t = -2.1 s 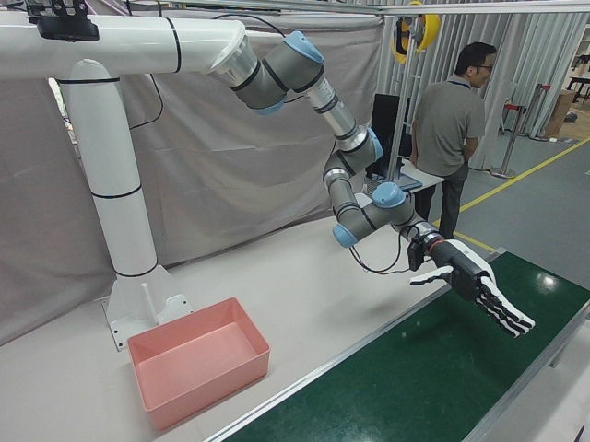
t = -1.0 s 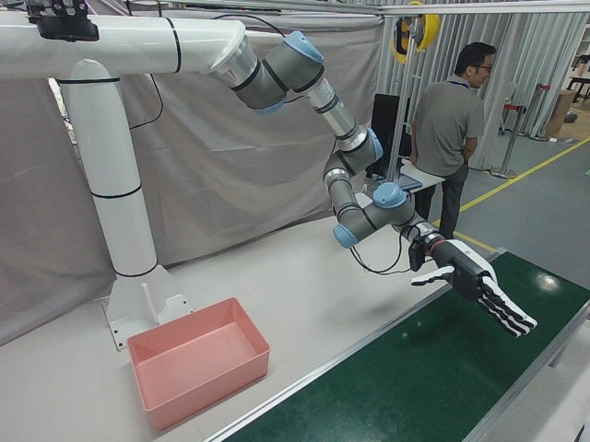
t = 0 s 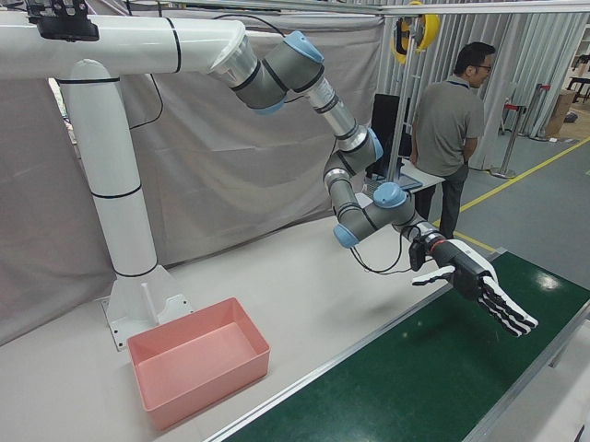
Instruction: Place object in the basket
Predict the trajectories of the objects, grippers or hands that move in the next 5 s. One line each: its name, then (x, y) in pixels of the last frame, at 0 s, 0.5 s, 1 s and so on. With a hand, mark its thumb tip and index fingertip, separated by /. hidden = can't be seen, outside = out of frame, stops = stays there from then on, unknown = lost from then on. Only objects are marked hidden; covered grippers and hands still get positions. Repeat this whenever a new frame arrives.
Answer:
bunch of yellow bananas: hidden hidden hidden hidden hidden hidden hidden hidden (214, 440) (227, 440) (243, 440)
five-fingered robot hand: (412, 283)/(520, 335) (412, 284)/(520, 335) (413, 284)/(521, 334) (414, 285)/(522, 333) (415, 285)/(524, 331) (415, 284)/(525, 331) (416, 284)/(526, 331) (417, 284)/(526, 331) (417, 284)/(526, 331) (412, 283)/(523, 325) (405, 282)/(518, 320)

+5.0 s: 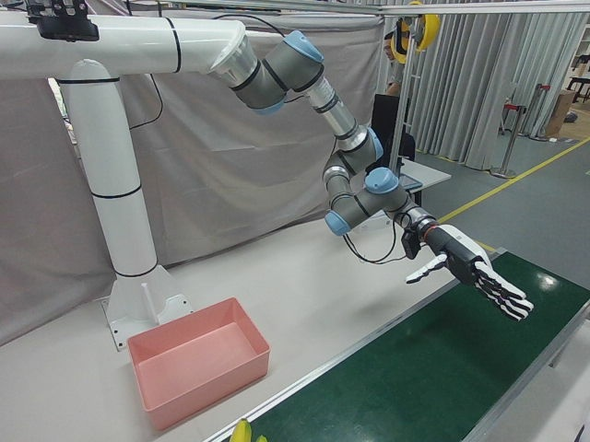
bunch of yellow bananas: (242, 440) (257, 440) (273, 440) (289, 440) (300, 438) (310, 434) (320, 429) (330, 423) (339, 418) (347, 415) (354, 413)
five-fingered robot hand: (407, 281)/(519, 320) (389, 294)/(508, 332) (367, 307)/(490, 348) (337, 324)/(450, 375) (319, 329)/(424, 380) (302, 334)/(397, 385) (302, 345)/(398, 398) (306, 358)/(406, 414) (311, 370)/(411, 427) (313, 379)/(410, 433) (316, 388)/(408, 438)

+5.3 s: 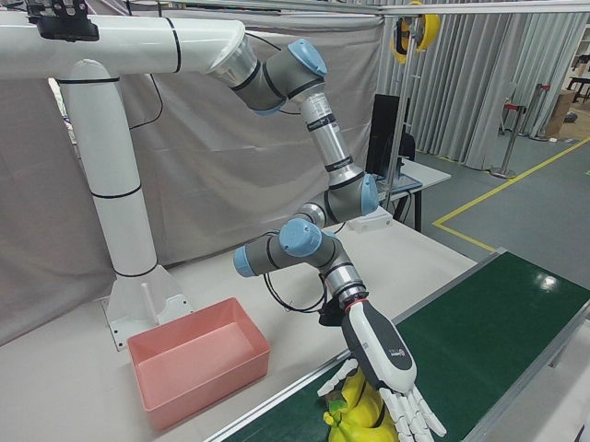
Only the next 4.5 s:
bunch of yellow bananas: (360, 411) (357, 400) (345, 371) (330, 335) (269, 310) (224, 314) (204, 341) (184, 369) (174, 380) (172, 378)
five-fingered robot hand: (318, 394)/(407, 440) (320, 388)/(378, 418) (314, 351)/(356, 383) (304, 304)/(336, 343) (261, 279)/(273, 322) (227, 268)/(231, 319) (210, 263)/(219, 326) (193, 258)/(206, 333) (189, 246)/(200, 322) (195, 230)/(197, 299)

